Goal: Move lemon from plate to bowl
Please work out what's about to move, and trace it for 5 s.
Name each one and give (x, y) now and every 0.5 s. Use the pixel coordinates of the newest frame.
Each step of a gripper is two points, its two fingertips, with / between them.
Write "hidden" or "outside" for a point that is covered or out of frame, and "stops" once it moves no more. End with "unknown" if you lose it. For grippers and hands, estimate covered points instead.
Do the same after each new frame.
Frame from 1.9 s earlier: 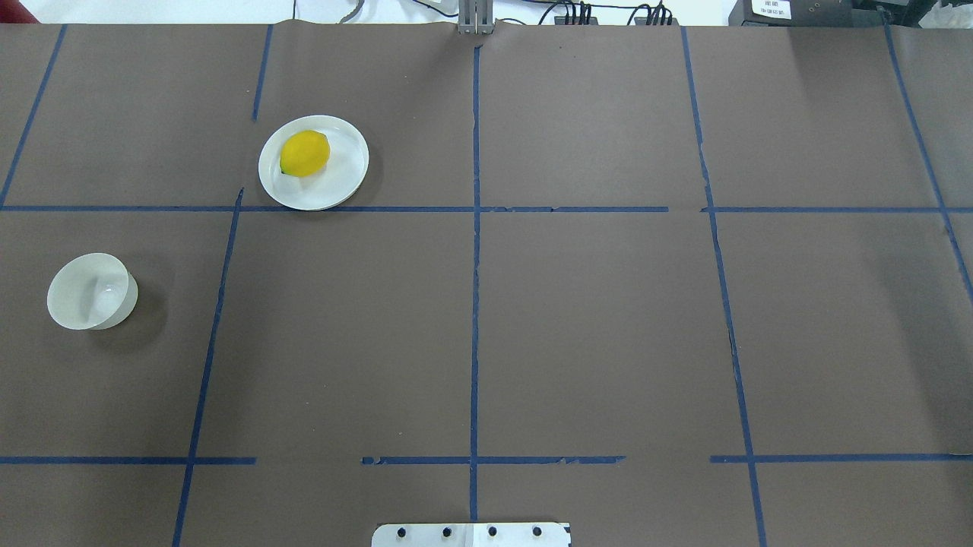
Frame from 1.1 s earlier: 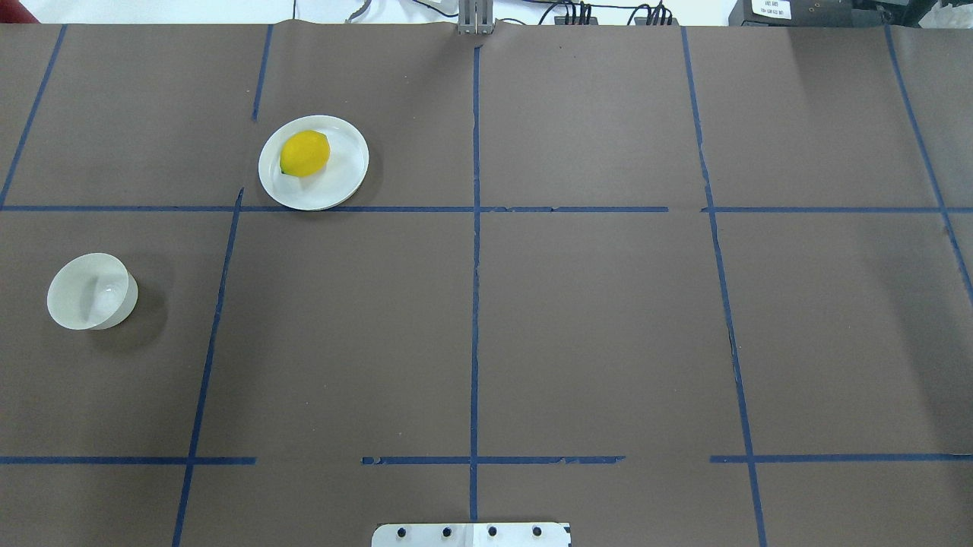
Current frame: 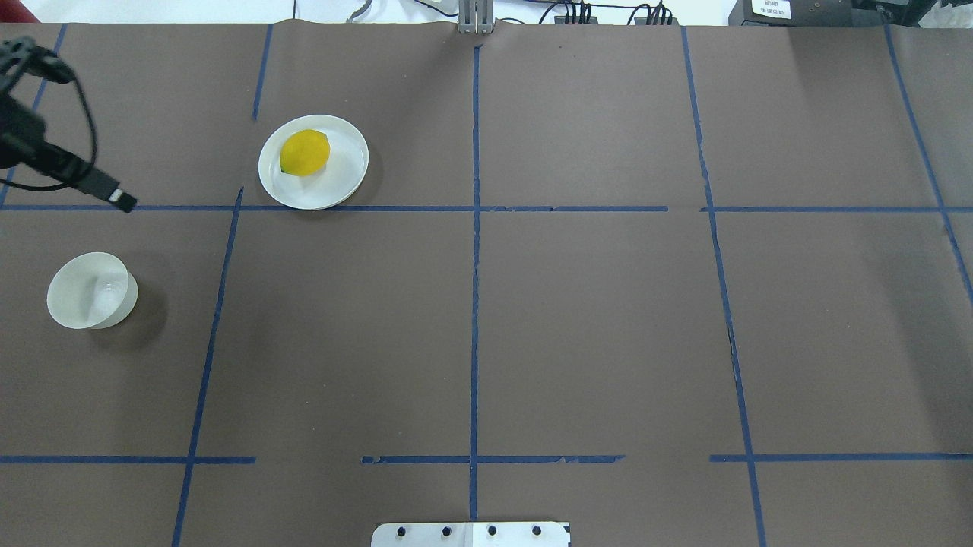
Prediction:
yellow lemon: (304, 153) (304, 153) (304, 153) (304, 153) (304, 153) (303, 150) (257, 149) (102, 250) (90, 265) (84, 276) (78, 287)
robot's left gripper: (167, 172)/(209, 188) (264, 108)/(306, 130) (279, 110)/(314, 138) (289, 136)/(322, 166) (288, 138)/(321, 169) (293, 142)/(317, 165) (246, 141)/(275, 164) (92, 240)/(131, 256) (50, 278)/(91, 289) (54, 284)/(94, 295) (62, 283)/(101, 294)

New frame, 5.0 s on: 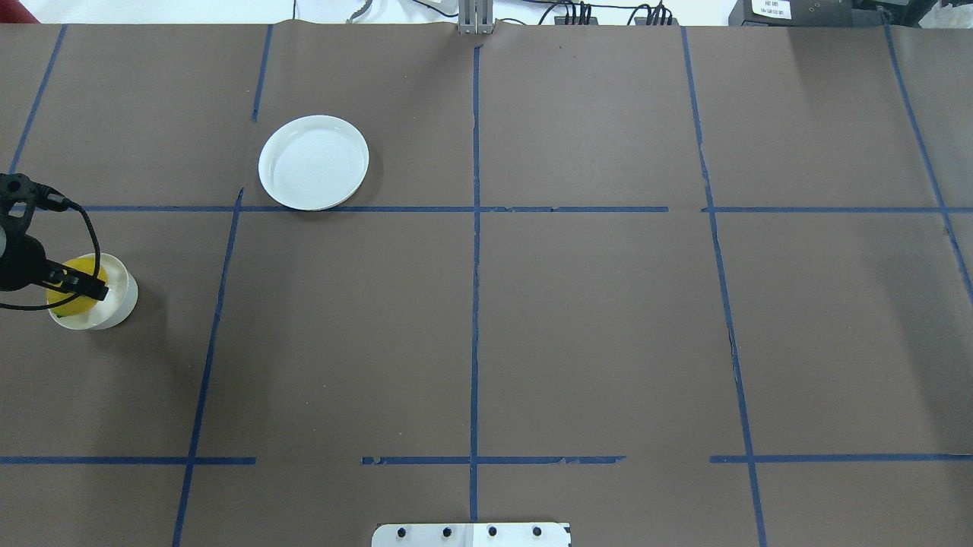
yellow lemon: (78, 287) (92, 297) stops
robot's left gripper: (62, 283)/(101, 294) (58, 277)/(112, 292) outside/(49, 287) outside outside outside outside outside outside outside outside

